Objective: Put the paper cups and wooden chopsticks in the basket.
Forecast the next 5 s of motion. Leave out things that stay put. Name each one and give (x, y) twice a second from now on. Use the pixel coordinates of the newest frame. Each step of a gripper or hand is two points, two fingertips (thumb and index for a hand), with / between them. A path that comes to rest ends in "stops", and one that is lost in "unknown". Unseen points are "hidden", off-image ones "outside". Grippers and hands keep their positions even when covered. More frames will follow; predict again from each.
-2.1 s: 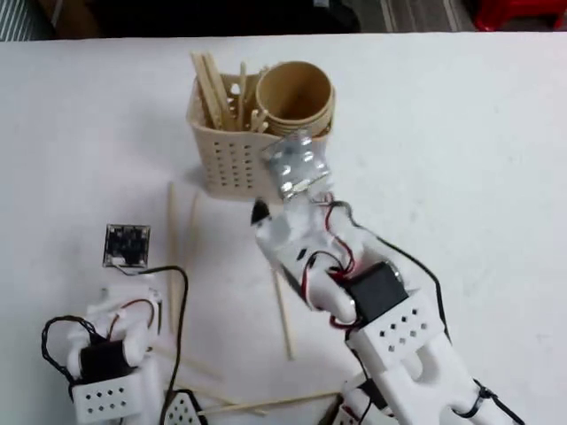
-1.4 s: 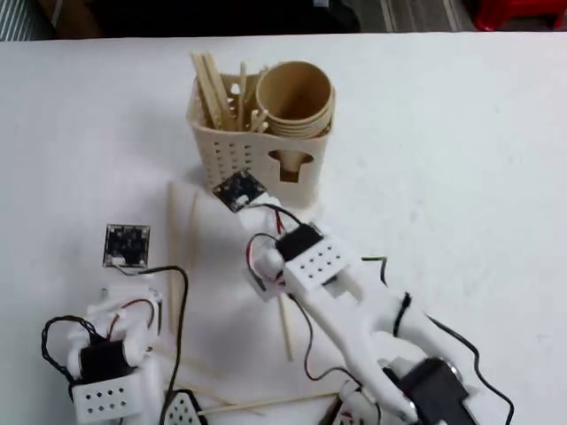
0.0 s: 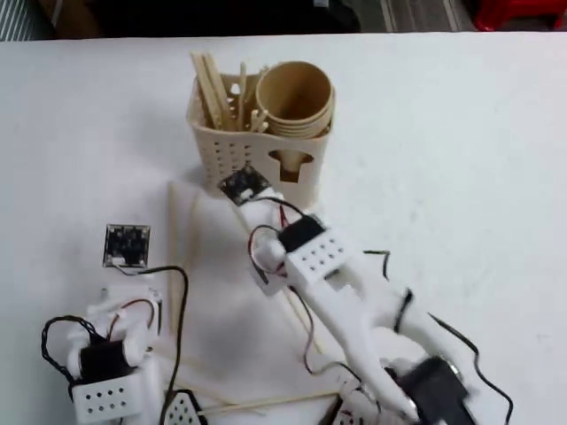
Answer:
wooden chopstick: (276, 278) (249, 198) (220, 101) (221, 42) (227, 48) (219, 77) (212, 107) (210, 112) stops
right gripper: (269, 274)/(277, 269) (250, 211)/(258, 206) (219, 109)/(228, 106) (215, 31)/(226, 29) (222, 46)/(234, 43) (225, 122)/(238, 116) (229, 197)/(243, 188) (267, 291)/(279, 281) (276, 313)/(285, 302) (260, 355)/(267, 342) (242, 366)/(249, 351)

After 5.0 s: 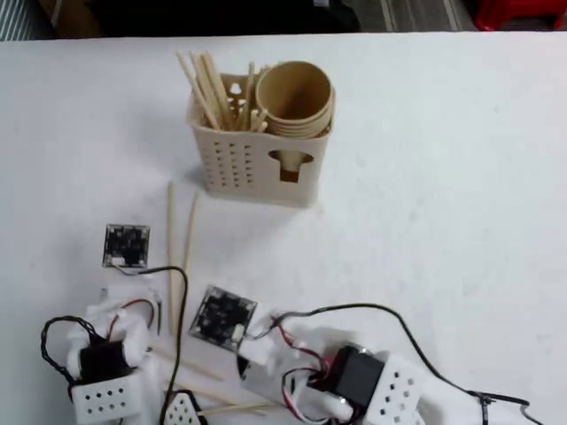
left gripper: (147, 305)/(138, 305) (148, 305)/(139, 305) (78, 283)/(69, 288) (62, 271)/(54, 278) (77, 263)/(68, 270) (80, 264)/(71, 270) (92, 262)/(83, 267) (124, 261)/(114, 264) (167, 262)/(152, 261) (187, 269)/(158, 265) (181, 258)/(153, 254)
right gripper: (242, 366)/(249, 351) (236, 381)/(241, 360) (220, 376)/(226, 356) (203, 376)/(210, 355) (199, 379)/(204, 361) (213, 356)/(218, 345) (241, 310)/(248, 302) (270, 255)/(280, 250) (327, 210)/(338, 208) stops

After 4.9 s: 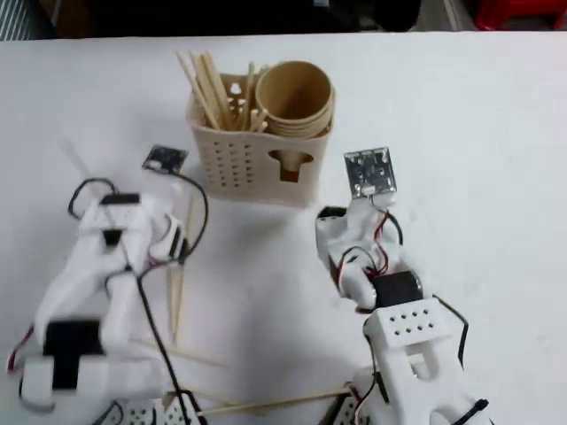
wooden chopstick: (172, 259) (172, 259) (172, 259) (161, 259) (156, 260) (160, 259) (165, 259) (150, 250) (133, 151) (170, 44) (216, 82)
wooden chopstick: (183, 270) (183, 270) (183, 270) (163, 267) (158, 268) (162, 267) (166, 266) (152, 255) (136, 158) (175, 49) (219, 85)
left gripper: (182, 259)/(153, 254) (180, 258)/(153, 252) (187, 257)/(157, 252) (170, 251)/(161, 249) (167, 253)/(158, 251) (181, 260)/(156, 254) (174, 258)/(164, 255) (159, 236)/(150, 233) (144, 175)/(134, 174) (178, 43)/(167, 42) (233, 52)/(200, 47)

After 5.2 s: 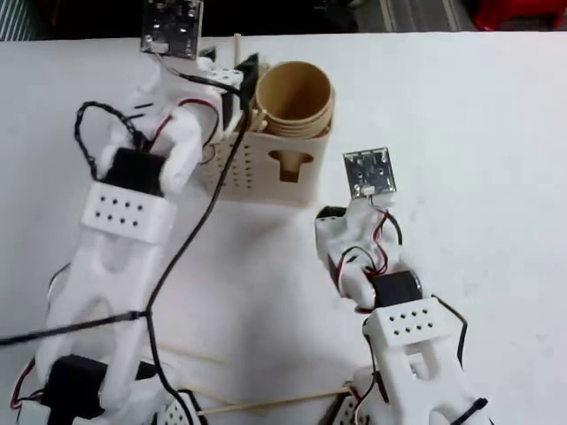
wooden chopstick: (235, 97) (221, 110) (206, 123) stops
wooden chopstick: (237, 99) (242, 108) (246, 118) stops
left gripper: (255, 56)/(214, 49) (224, 170)/(202, 159) (193, 283)/(190, 269) (197, 351)/(194, 332) (215, 355)/(208, 336) (195, 352)/(193, 332) (198, 363)/(197, 339) (205, 356)/(203, 347) (215, 280)/(212, 271) (226, 205)/(221, 196) (241, 91)/(233, 84)
right gripper: (327, 210)/(338, 208) (340, 205)/(351, 204) (353, 199)/(363, 199) stops

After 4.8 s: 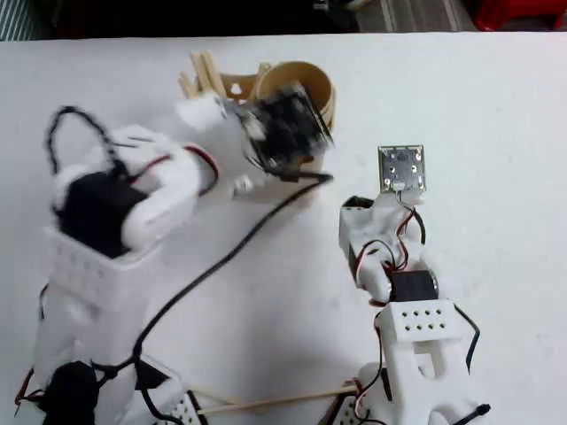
wooden chopstick: hidden (240, 39) (251, 53) hidden hidden (245, 120) stops
left gripper: (232, 159)/(227, 151) (256, 21)/(242, 16) (273, 39)/(249, 29) (253, 153)/(231, 130) (231, 283)/(224, 261) (224, 369)/(224, 348) (237, 388)/(236, 367) (251, 407)/(248, 387) (256, 410)/(252, 391) (255, 403)/(249, 385) (254, 338)/(244, 321)
right gripper: (353, 199)/(363, 199) (353, 199)/(363, 199) (355, 198)/(366, 198) (366, 192)/(377, 193) (366, 192)/(377, 193) (380, 190)/(390, 191) (414, 183)/(425, 185) (449, 177)/(459, 179) (462, 174)/(473, 176) stops

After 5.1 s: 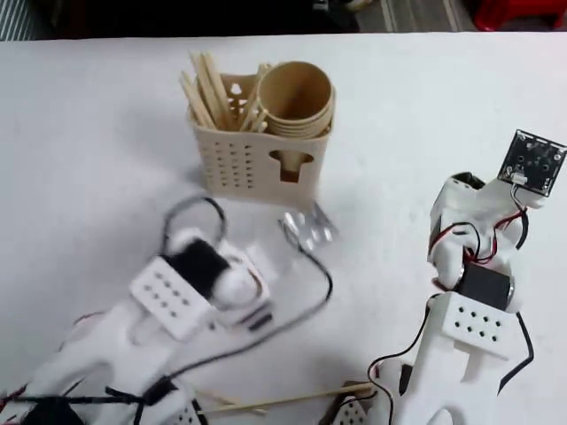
wooden chopstick: (190, 387) (190, 387) (190, 387) (190, 387) (190, 387) (190, 387) (177, 360) (169, 331) (195, 317) (222, 303) (237, 294)
left gripper: (253, 322)/(243, 305) (163, 200)/(144, 195) (151, 227)/(136, 224) (139, 254)/(127, 254) (127, 282)/(118, 283) (133, 298)/(124, 299) stops
right gripper: (462, 174)/(473, 176) (384, 189)/(394, 188) (343, 222)/(352, 219) (302, 255)/(310, 250) (260, 289)/(268, 282) (257, 297)/(265, 290) (245, 314)/(253, 302) (235, 327)/(242, 311) (234, 316)/(243, 302) (233, 306)/(243, 292) (232, 299)/(244, 286)
human hand: outside outside outside outside outside outside outside (74, 366)/(66, 346) (53, 374)/(51, 356) (32, 381)/(36, 367) (20, 386)/(27, 374)

